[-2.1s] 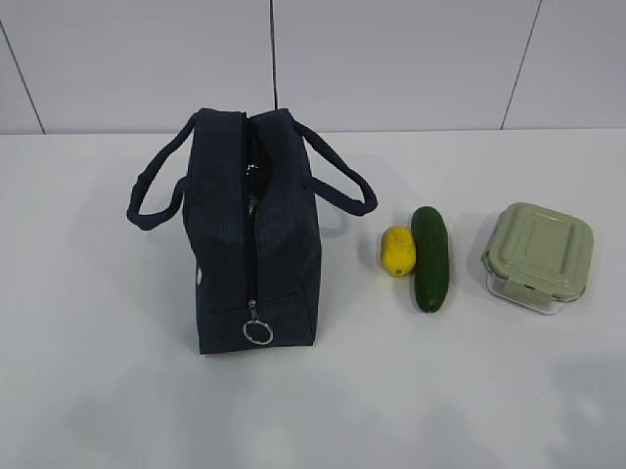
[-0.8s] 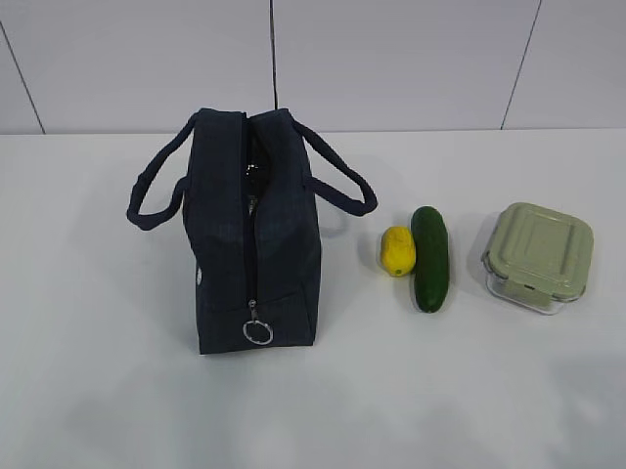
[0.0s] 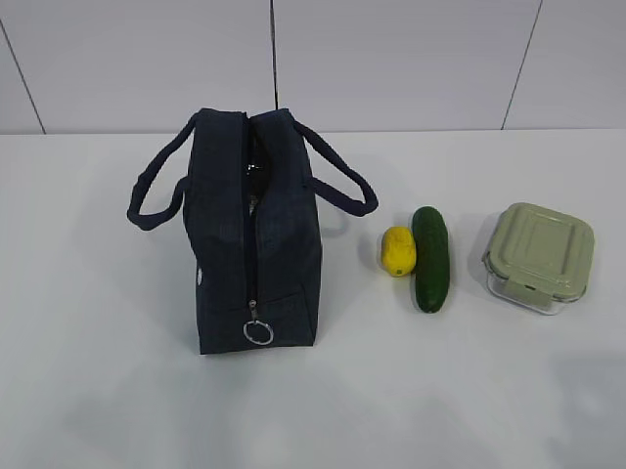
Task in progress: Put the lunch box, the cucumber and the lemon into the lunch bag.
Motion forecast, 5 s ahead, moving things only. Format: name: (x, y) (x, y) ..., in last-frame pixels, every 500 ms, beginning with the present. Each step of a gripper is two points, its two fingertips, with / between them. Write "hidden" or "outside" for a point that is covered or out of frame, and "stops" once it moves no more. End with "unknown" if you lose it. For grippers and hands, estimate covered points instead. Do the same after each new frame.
robot's right gripper: outside outside outside (601, 89)/outside outside outside outside (607, 236)/(618, 273) (611, 221)/(622, 265) (597, 244)/(608, 288) (600, 232)/(609, 273)

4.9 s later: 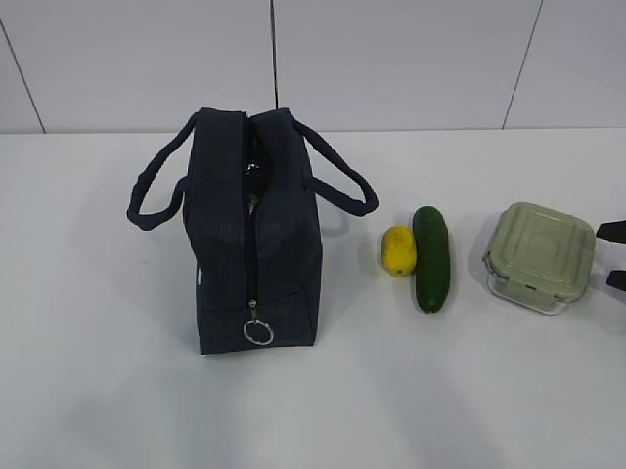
robot's right gripper: (599, 235)/(608, 276) (602, 224)/(611, 264) (586, 231)/(595, 270) (575, 231)/(583, 269) (575, 231)/(583, 269) (558, 241)/(568, 277) (554, 241)/(563, 277) stops

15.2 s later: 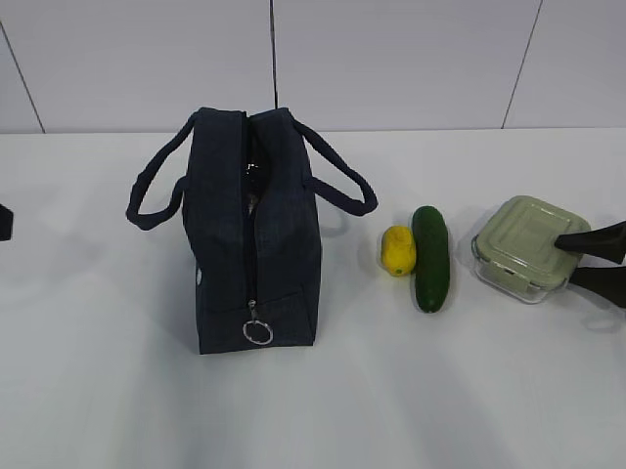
navy lunch bag: (253, 232) (253, 232) (253, 232) (252, 231) (249, 231) (249, 231) (249, 231) (249, 231) (249, 227) (244, 221) (252, 226)
green-lidded lunch box: (531, 248) (531, 248) (531, 248) (531, 248) (531, 248) (533, 247) (539, 237) (546, 217) (519, 206) (519, 185) (474, 135)
robot's left gripper: outside/(1, 224) (84, 150)/(107, 141) (159, 156)/(185, 139) (197, 184)/(223, 170) (205, 176)/(212, 172) (211, 172)/(211, 172) (212, 172)/(212, 171) (212, 173)/(212, 173) (216, 162)/(217, 161) (218, 154)/(218, 153) (231, 160)/(232, 160)
robot's right gripper: (557, 244)/(561, 270) (557, 244)/(561, 270) (557, 244)/(561, 270) (557, 244)/(561, 270) (557, 244)/(561, 270) (557, 244)/(561, 270) (563, 236)/(569, 264) (576, 207)/(582, 235) (544, 199)/(550, 227) (551, 176)/(556, 205) (502, 125)/(507, 155)

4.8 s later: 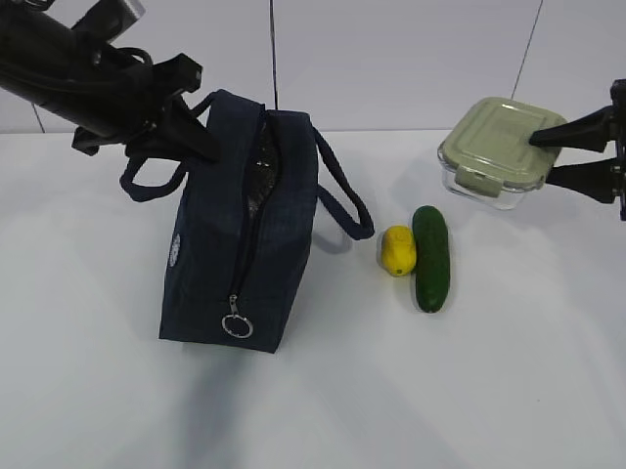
navy lunch bag: (246, 222) (257, 230) (257, 230) (257, 230) (258, 230) (259, 231) (261, 232) (261, 232) (255, 231) (246, 231) (237, 232)
green-lidded lunch box: (501, 152) (435, 114) (380, 93) (343, 95) (328, 132) (319, 162) (309, 193) (296, 212) (274, 199) (259, 200) (245, 204)
robot's left gripper: (219, 156)/(220, 156) (236, 163)/(236, 162) (236, 162)/(236, 162) (236, 161)/(236, 161) (236, 161)/(236, 160) (238, 158)/(239, 158) (241, 156)/(241, 156) (243, 157)/(243, 157) (243, 157)/(243, 157) (245, 157)/(246, 157) (248, 155)/(249, 155)
robot's right gripper: (530, 144)/(535, 173) (467, 98)/(473, 130) (410, 72)/(418, 108) (363, 70)/(373, 107) (361, 103)/(375, 136) (359, 135)/(373, 165) (327, 169)/(345, 196) (314, 195)/(333, 219) (278, 188)/(299, 210) (259, 215)/(278, 237) (244, 204)/(261, 226)

